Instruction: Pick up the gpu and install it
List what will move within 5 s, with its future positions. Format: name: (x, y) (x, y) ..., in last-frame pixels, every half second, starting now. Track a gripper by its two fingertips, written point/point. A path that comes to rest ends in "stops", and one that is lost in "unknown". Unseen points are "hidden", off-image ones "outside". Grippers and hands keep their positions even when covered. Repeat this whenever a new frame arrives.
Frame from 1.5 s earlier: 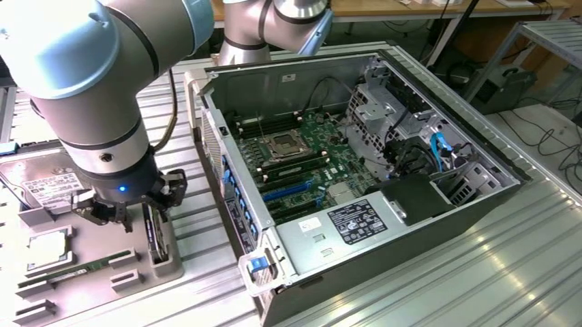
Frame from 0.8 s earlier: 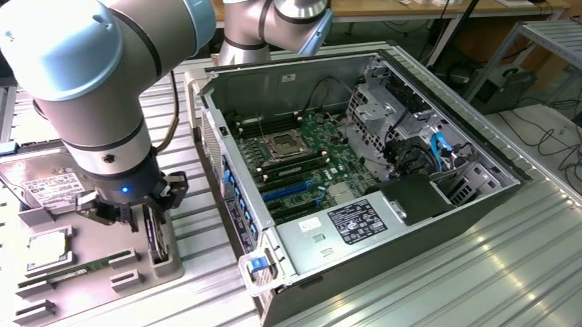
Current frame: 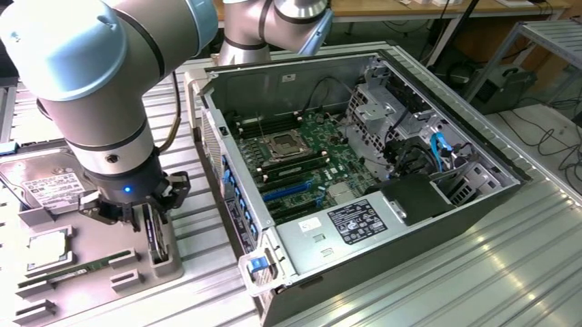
black graphics card: (156, 234) (156, 234) (156, 234) (156, 234) (156, 234) (155, 234) (154, 232) (152, 230) (150, 227) (148, 223) (146, 220)
gripper: (163, 220)/(139, 226) (160, 221)/(143, 226) (158, 222)/(145, 225) (158, 222)/(145, 225) (158, 222)/(145, 225) (158, 221)/(145, 225) (157, 219)/(144, 223) (156, 217)/(143, 220) (155, 215)/(142, 218) (154, 212)/(141, 216) (153, 209)/(140, 213)

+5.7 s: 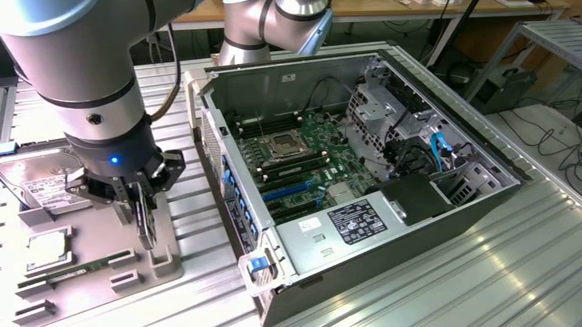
black graphics card: (144, 216) (142, 214) (140, 211) (138, 208) (136, 203) (132, 194) (122, 168) (106, 125) (113, 104) (118, 91) (121, 90)
gripper: (152, 205)/(138, 208) (151, 202)/(137, 206) (150, 199)/(136, 203) (148, 196)/(134, 200) (147, 193)/(133, 197) (146, 190)/(131, 193) (139, 172)/(124, 175) (125, 131)/(106, 134) (115, 89)/(93, 92) (132, 87)/(111, 89) (134, 87)/(113, 89)

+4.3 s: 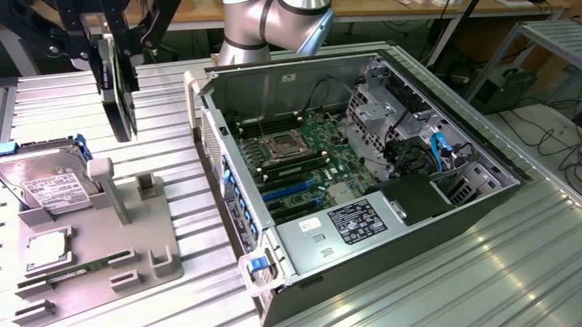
black graphics card: (117, 91) (120, 90) (122, 90) (125, 89) (127, 89) (132, 88) (136, 86) (141, 85) (146, 84) (151, 82) (156, 81)
gripper: (131, 87)/(110, 89) (134, 87)/(113, 89) (136, 86)/(115, 89) (138, 86)/(118, 88) (142, 86)/(121, 88) (146, 85)/(125, 88) (149, 85)/(129, 87) (153, 84)/(133, 86) (158, 84)/(138, 86) (162, 83)/(143, 85) (167, 82)/(147, 85)

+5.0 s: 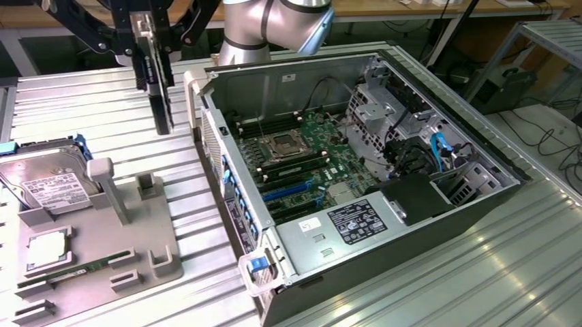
black graphics card: (156, 81) (161, 80) (165, 79) (169, 78) (173, 78) (177, 77) (181, 77) (185, 76) (189, 76) (193, 75) (196, 75)
gripper: (167, 82)/(147, 85) (170, 82)/(151, 84) (174, 82)/(155, 84) (177, 81)/(158, 83) (180, 81)/(162, 83) (184, 80)/(165, 82) (187, 80)/(169, 82) (191, 79)/(172, 81) (194, 79)/(176, 81) (197, 78)/(179, 80) (200, 78)/(182, 80)

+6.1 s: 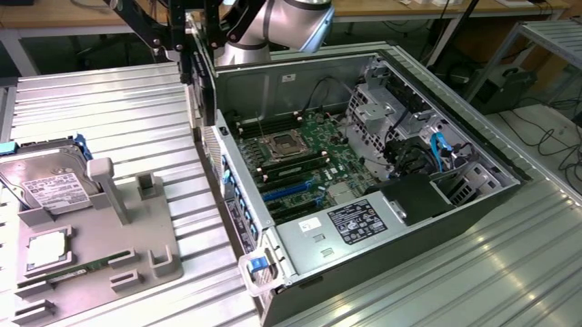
black graphics card: (204, 74) (207, 73) (211, 73) (215, 73) (220, 73) (224, 73) (229, 73) (235, 73) (239, 72) (244, 72) (249, 72)
gripper: (208, 77)/(190, 79) (210, 77)/(193, 79) (213, 76)/(196, 78) (217, 76)/(199, 78) (222, 75)/(205, 77) (225, 75)/(209, 77) (230, 74)/(214, 76) (234, 74)/(218, 76) (238, 73)/(222, 75) (243, 72)/(227, 74) (247, 72)/(231, 74)

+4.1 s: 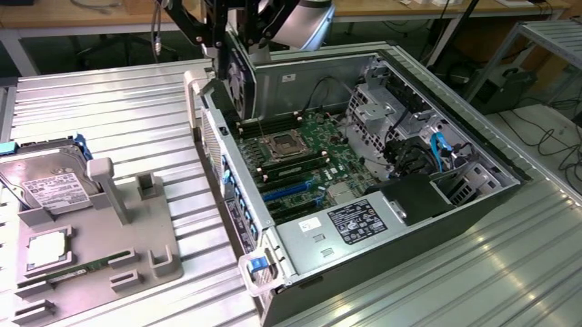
black graphics card: (240, 72) (245, 72) (251, 72) (256, 71) (262, 70) (267, 70) (273, 70) (278, 69) (284, 69) (289, 69) (293, 69)
gripper: (239, 73)/(223, 75) (244, 72)/(228, 74) (248, 72)/(232, 74) (253, 71)/(237, 73) (258, 71)/(242, 72) (262, 70)/(247, 72) (267, 69)/(252, 71) (272, 69)/(258, 70) (278, 68)/(263, 70) (282, 67)/(268, 69) (289, 67)/(275, 68)

